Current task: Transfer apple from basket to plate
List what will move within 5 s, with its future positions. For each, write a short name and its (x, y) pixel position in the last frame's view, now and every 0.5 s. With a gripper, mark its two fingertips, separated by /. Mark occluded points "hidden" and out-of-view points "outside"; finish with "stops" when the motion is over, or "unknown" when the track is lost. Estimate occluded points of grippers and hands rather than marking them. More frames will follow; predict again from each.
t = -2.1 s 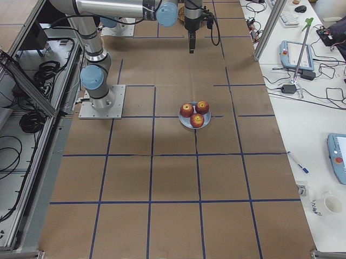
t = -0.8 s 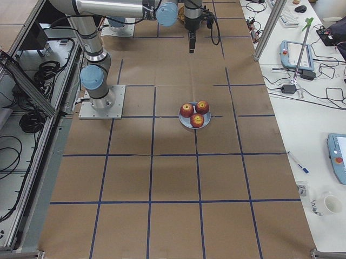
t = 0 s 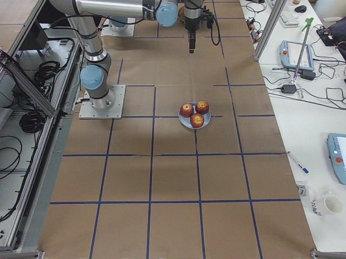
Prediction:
red-yellow apple: hidden hidden hidden hidden (190, 42) (190, 48) (190, 55) stops
robot's left gripper: (194, 8)/(191, 14) (194, 13)/(191, 18) (194, 10)/(192, 14) (193, 20)/(192, 24) (192, 41)/(191, 45) (192, 52)/(191, 57) (192, 53)/(191, 58) (194, 33)/(192, 40) outside/(183, 5) outside outside
robot's right gripper: (191, 42)/(192, 53) (191, 42)/(192, 53) (191, 42)/(192, 53) (191, 42)/(192, 53) (191, 42)/(192, 53) (191, 43)/(191, 54) (191, 43)/(191, 54) (191, 42)/(191, 54) (191, 41)/(191, 52) (194, 36)/(194, 46) (196, 39)/(195, 48)

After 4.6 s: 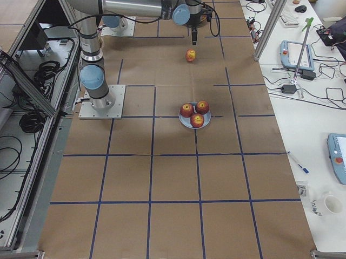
red-yellow apple: (190, 56) (190, 56) (190, 56) (191, 55) (194, 52) (196, 59) (197, 75) (197, 91) (198, 101) (197, 103) (197, 106)
robot's right gripper: (194, 35)/(194, 45) (196, 41)/(195, 50) (194, 50)/(194, 58) (191, 54)/(190, 62) (192, 54)/(192, 59) (200, 51)/(200, 56) (206, 71)/(207, 77) (200, 94)/(201, 101) (196, 101)/(197, 108) (196, 105)/(197, 112) (197, 98)/(199, 111)

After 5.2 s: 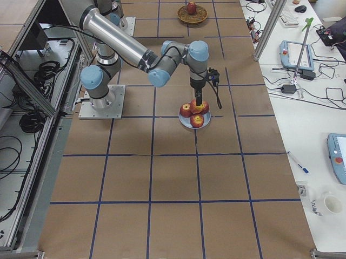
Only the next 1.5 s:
robot's right gripper: (197, 93)/(198, 106) (196, 64)/(196, 76) (191, 44)/(190, 55) (189, 40)/(188, 51)

